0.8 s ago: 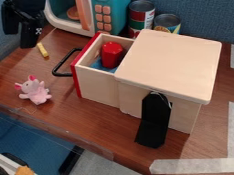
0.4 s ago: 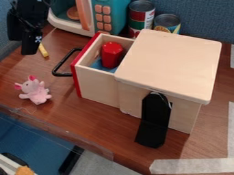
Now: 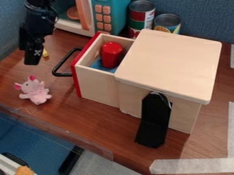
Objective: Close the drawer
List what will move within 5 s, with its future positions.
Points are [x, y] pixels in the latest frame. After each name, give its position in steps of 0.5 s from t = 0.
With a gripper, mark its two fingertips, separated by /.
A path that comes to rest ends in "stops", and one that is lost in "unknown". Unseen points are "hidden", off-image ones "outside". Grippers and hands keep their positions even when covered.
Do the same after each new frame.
wooden drawer with red front and black handle: [102, 69] [102, 69] [102, 69] [102, 69] [102, 69] [105, 70] [107, 72] [123, 74] [144, 79] [146, 79] [147, 80]
black robot gripper: [31, 64]/[24, 50] [36, 63]/[29, 55] [41, 63]/[36, 58] [47, 64]/[48, 58] [52, 61]/[55, 54] [53, 66]/[57, 58] [54, 71]/[60, 61] [68, 78]/[74, 67] [93, 77]/[97, 67] [94, 79]/[98, 68] [68, 74]/[66, 62]

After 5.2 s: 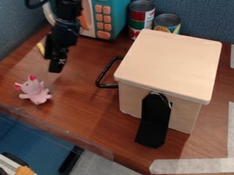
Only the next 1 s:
black robot gripper: [55, 72]/[50, 58] [30, 57]/[21, 49] [42, 79]/[23, 66]

